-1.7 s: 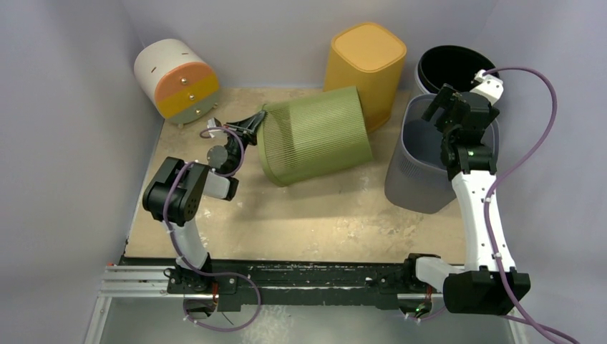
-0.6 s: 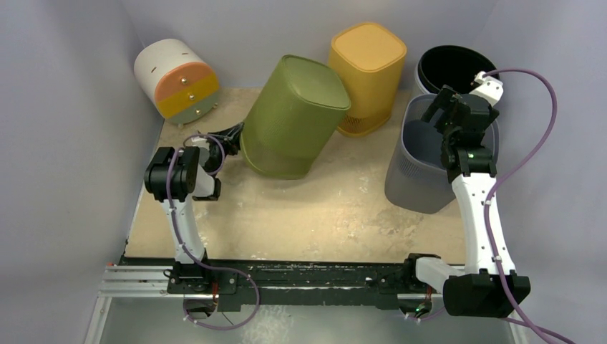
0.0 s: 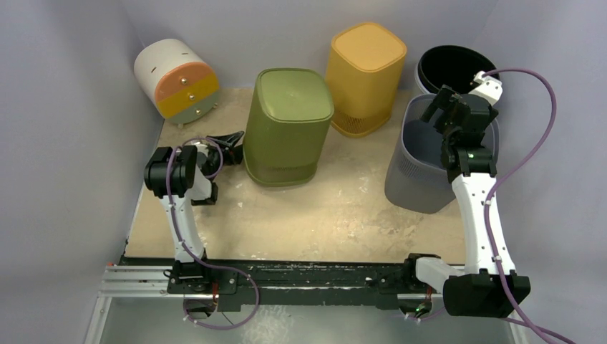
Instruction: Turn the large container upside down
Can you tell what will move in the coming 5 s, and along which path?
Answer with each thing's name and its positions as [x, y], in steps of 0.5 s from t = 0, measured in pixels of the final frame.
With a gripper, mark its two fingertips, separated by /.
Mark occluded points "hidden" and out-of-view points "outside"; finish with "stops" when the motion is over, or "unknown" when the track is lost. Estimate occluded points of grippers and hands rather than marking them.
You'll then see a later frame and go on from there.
green ribbed bin: [287, 126] [278, 131] [276, 132] [276, 132] [277, 127] [277, 106] [274, 82] stops
grey square ribbed bin: [439, 154] [439, 154] [439, 154] [439, 154] [439, 154] [439, 154] [439, 154] [439, 154] [439, 154] [439, 154] [375, 144]
robot's left gripper: [246, 142]/[243, 132] [229, 142]/[236, 130] [208, 154]/[221, 145] [239, 184]/[249, 179] [274, 177]/[284, 173] [270, 141]/[280, 134] [259, 118]/[269, 110] [261, 127]/[275, 120] [247, 147]/[265, 142] [244, 166]/[261, 161] [239, 172]/[257, 167]
robot's right gripper: [433, 107]/[464, 121] [433, 107]/[464, 121] [423, 95]/[456, 106] [420, 99]/[453, 109] [420, 102]/[452, 113] [417, 107]/[449, 117] [416, 108]/[446, 118] [417, 106]/[449, 116] [398, 122]/[430, 127] [392, 141]/[404, 142] [346, 142]/[348, 142]

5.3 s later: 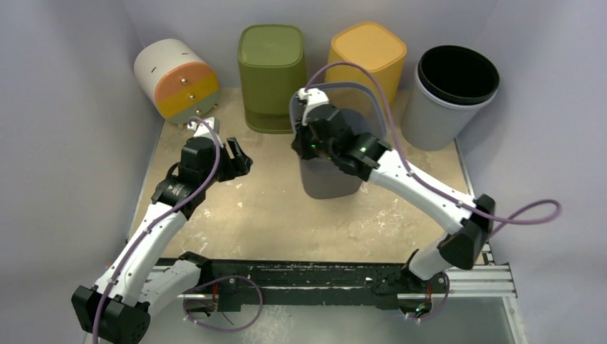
grey square ribbed bin: [336, 139] [307, 137] [306, 137] [306, 137] [306, 137] [305, 137] [295, 141] [339, 157] [324, 174] [332, 171] [342, 164]
robot's left gripper: [231, 165]/[251, 161] [215, 170]/[237, 166] [230, 115]/[249, 114] [324, 114]/[342, 123] [336, 126]/[354, 140] [345, 135]/[353, 140] [342, 138]/[344, 139] [320, 129]/[321, 129] [289, 149]/[290, 149] [285, 156]/[285, 155] [313, 131]/[312, 130]
robot's right gripper: [294, 145]/[295, 145] [259, 144]/[277, 139] [310, 104]/[344, 105] [391, 98]/[424, 110] [403, 105]/[434, 117] [407, 110]/[437, 122] [409, 112]/[439, 124] [410, 118]/[440, 129] [422, 116]/[452, 130] [425, 118]/[455, 131] [432, 116]/[460, 131]

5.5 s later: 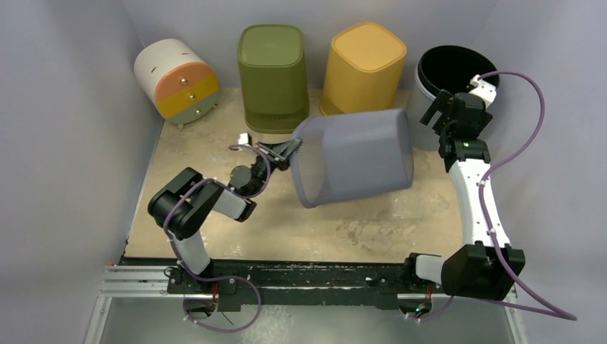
grey square ribbed bin: [353, 157] [327, 139] [321, 145] [317, 155] [312, 159] [306, 160] [272, 156] [197, 146] [157, 150] stops
robot's left gripper: [302, 143]/[301, 142] [275, 146]/[274, 145] [269, 159]/[269, 156] [266, 175]/[269, 167] [238, 159]/[249, 150] [193, 125]/[214, 114] [185, 121]/[209, 114] [172, 108]/[197, 105] [181, 116]/[205, 113] [187, 123]/[211, 121] [196, 133]/[220, 131]
robot's right gripper: [432, 114]/[461, 129] [434, 98]/[463, 112] [430, 101]/[459, 115] [421, 113]/[449, 125] [381, 147]/[408, 155] [364, 179]/[389, 186] [317, 185]/[341, 187] [243, 162]/[265, 162] [211, 182]/[232, 178] [289, 137]/[314, 138] [370, 82]/[401, 89]

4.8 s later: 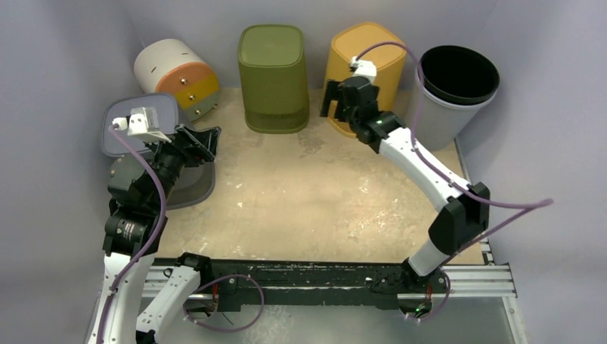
black round bin: [451, 93] [451, 93] [451, 93] [451, 93] [451, 93] [457, 96] [463, 100] [454, 76] [437, 61] [371, 102] [304, 143]
robot's left gripper: [195, 129]/[218, 127] [198, 136]/[221, 133] [198, 138]/[221, 136] [200, 141]/[223, 138] [201, 142]/[224, 139] [201, 144]/[224, 141] [201, 148]/[224, 145] [201, 151]/[223, 149] [192, 143]/[216, 139] [173, 127]/[198, 121] [174, 123]/[199, 116]
robot's right gripper: [327, 104]/[356, 107] [406, 57]/[438, 67] [431, 70]/[456, 76] [425, 68]/[448, 73] [420, 78]/[435, 81] [430, 76]/[431, 77] [447, 61]/[447, 61] [485, 29]/[486, 30] [458, 31]/[459, 31] [400, 78]/[400, 77] [303, 118]/[304, 118]

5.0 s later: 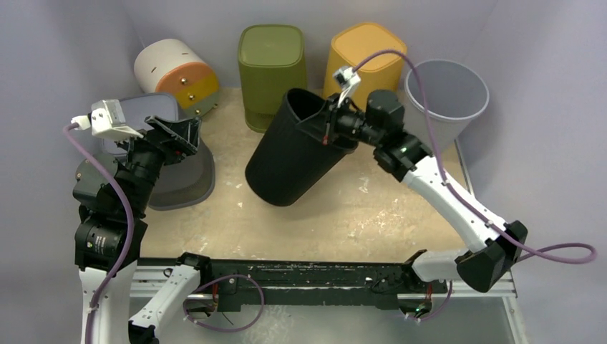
black round bin: [299, 146] [271, 160] [259, 185] [280, 178] [307, 159] [349, 145] [361, 143] [361, 160] stops
robot's left gripper: [174, 123]/[199, 116] [173, 122]/[198, 115] [173, 124]/[199, 117] [174, 125]/[199, 117] [174, 128]/[200, 120] [177, 131]/[203, 123] [190, 136]/[215, 131] [235, 131]/[253, 127] [291, 154]/[311, 154] [318, 161]/[338, 161] [337, 161]/[339, 161]
robot's right gripper: [299, 123]/[299, 123] [284, 139]/[284, 139] [290, 159]/[290, 159] [323, 166]/[323, 167] [334, 193]/[334, 193] [335, 193]/[335, 195] [340, 149]/[342, 151] [348, 139]/[364, 145] stops

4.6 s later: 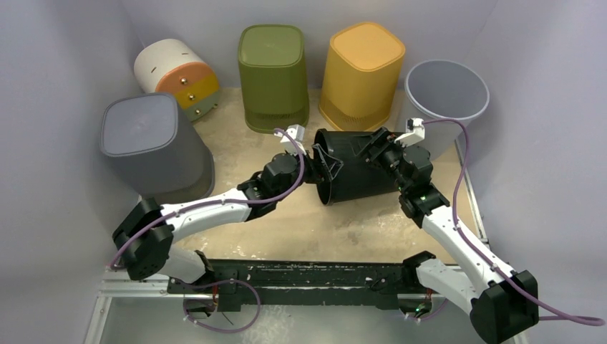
black round bin: [362, 165] [357, 164] [343, 167] [377, 165] [355, 160] [345, 154] [334, 153] [330, 156] [329, 156] [284, 144] [245, 140]
robot's left gripper: [324, 162]/[341, 162] [336, 163]/[338, 163] [317, 165]/[318, 165] [348, 163]/[348, 163] [312, 168]/[312, 168] [299, 183]/[301, 180] [291, 196]/[295, 192] [272, 168]/[280, 166] [241, 139]/[253, 137] [231, 138]/[244, 137] [224, 140]/[237, 139]
robot's right gripper: [349, 138]/[366, 145] [352, 137]/[370, 143] [390, 111]/[416, 117] [399, 114]/[428, 123] [393, 116]/[421, 124] [387, 118]/[416, 126] [388, 121]/[417, 130] [377, 150]/[404, 159] [364, 173]/[389, 181] [297, 150]/[320, 156] [282, 146]/[306, 150]

